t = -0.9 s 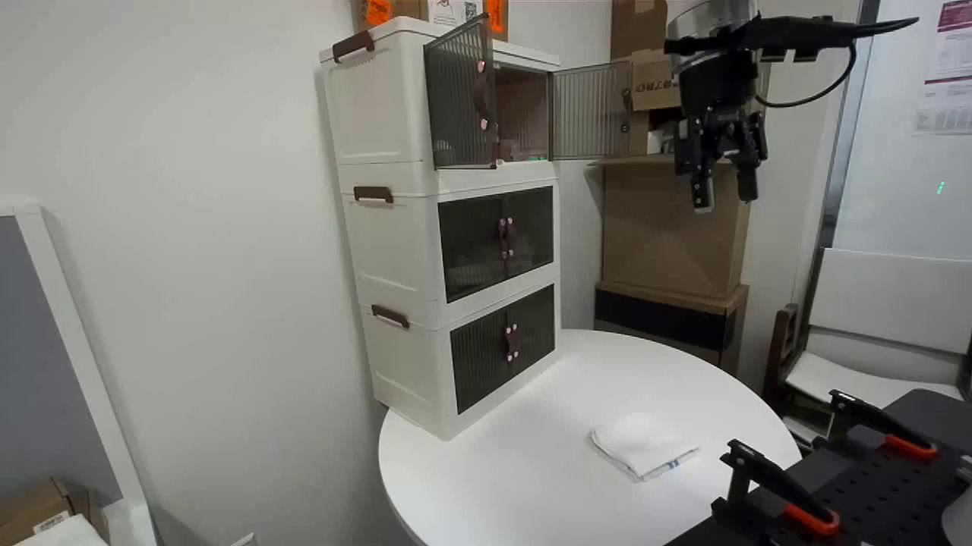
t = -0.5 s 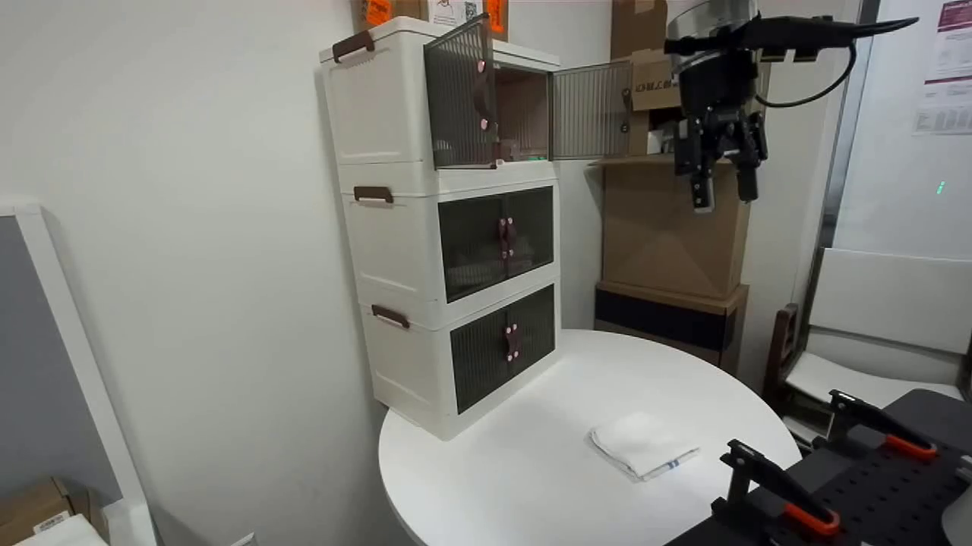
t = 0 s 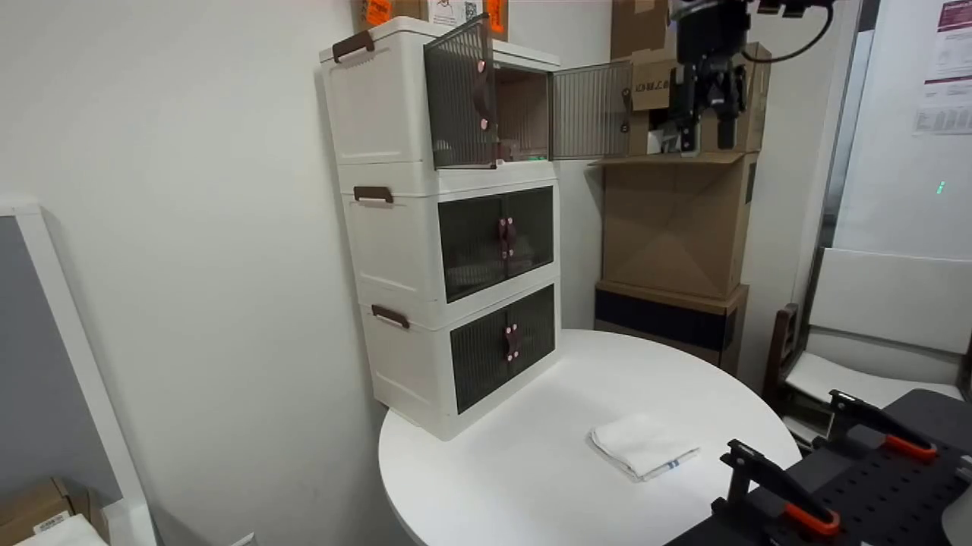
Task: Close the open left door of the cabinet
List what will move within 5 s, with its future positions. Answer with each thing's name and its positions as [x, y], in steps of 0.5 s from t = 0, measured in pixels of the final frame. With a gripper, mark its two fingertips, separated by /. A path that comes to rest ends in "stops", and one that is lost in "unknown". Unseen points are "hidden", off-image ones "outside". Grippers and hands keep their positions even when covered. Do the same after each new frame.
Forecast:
gripper: [724, 147]/[691, 155] [653, 63]/[627, 62] [571, 48]/[544, 41] [535, 17]/[507, 4] [522, 5]/outside [504, 33]/[467, 18] [501, 46]/[462, 33] [510, 62]/[476, 71] [527, 32]/[492, 47] outside [601, 10]/[563, 26]

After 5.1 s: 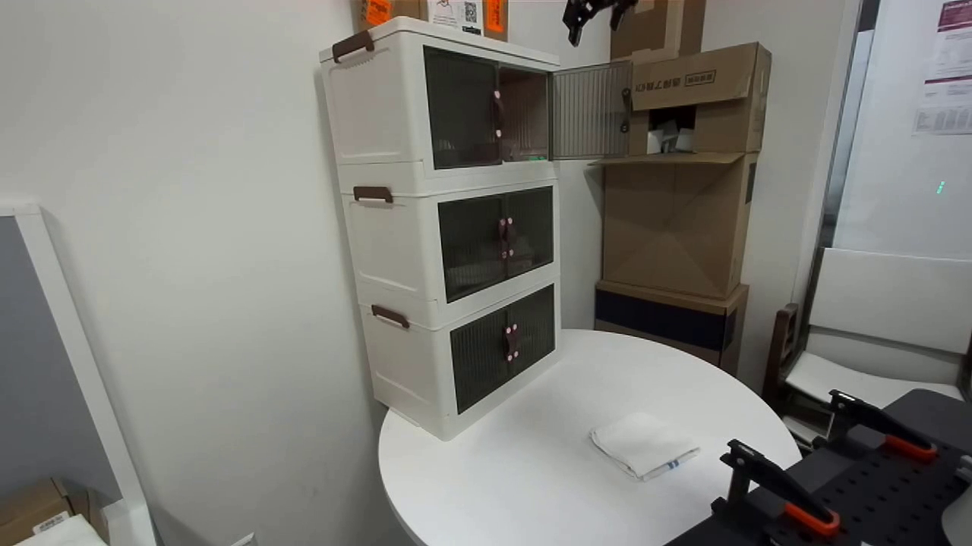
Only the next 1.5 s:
gripper: [611, 27]/[574, 42] [644, 45]/[615, 57] [664, 99]/[639, 101] [682, 145]/[655, 149]

